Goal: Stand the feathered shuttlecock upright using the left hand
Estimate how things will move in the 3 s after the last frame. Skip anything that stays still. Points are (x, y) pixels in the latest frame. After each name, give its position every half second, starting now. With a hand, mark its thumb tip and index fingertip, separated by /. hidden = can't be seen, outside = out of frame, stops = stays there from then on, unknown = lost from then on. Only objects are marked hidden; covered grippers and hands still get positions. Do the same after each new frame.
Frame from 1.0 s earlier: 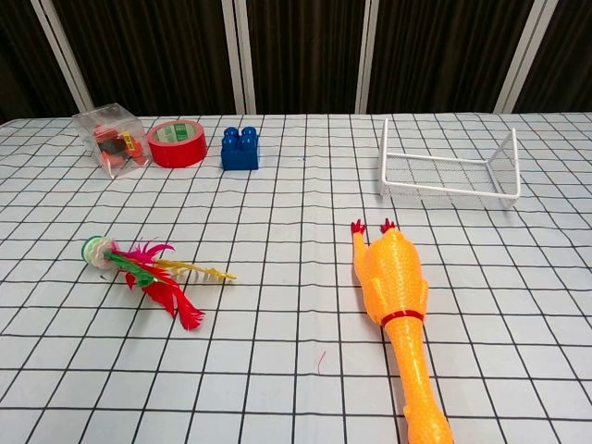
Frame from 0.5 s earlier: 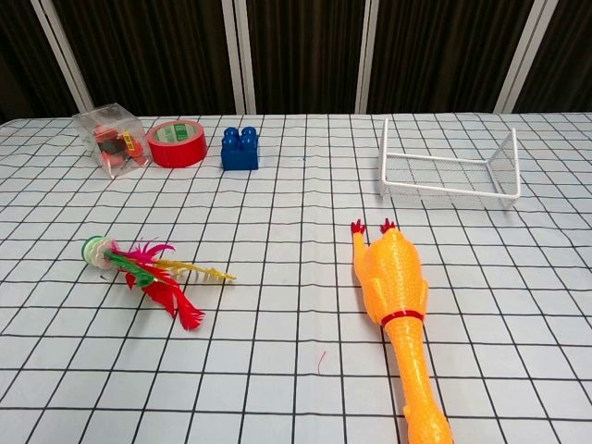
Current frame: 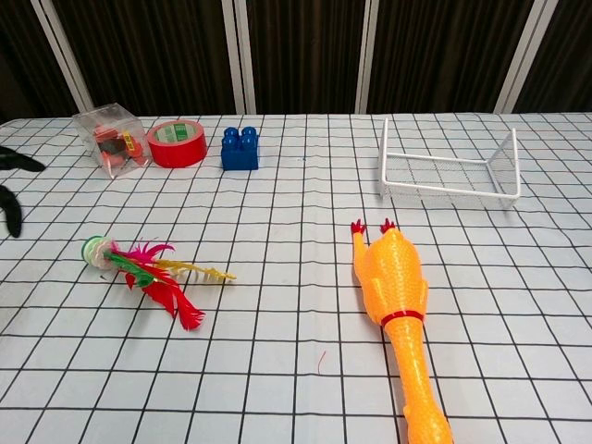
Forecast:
colorful feathered shuttlecock: (148, 275) (148, 275) (148, 275) (153, 273) (166, 233) (144, 238) (148, 220)
left five-fingered robot hand: (0, 277)/(16, 235) (126, 289)/(142, 264) (137, 287)/(138, 282) (137, 259)/(137, 250) (139, 210)/(137, 199) (137, 221)/(141, 188) (129, 238)/(166, 105)

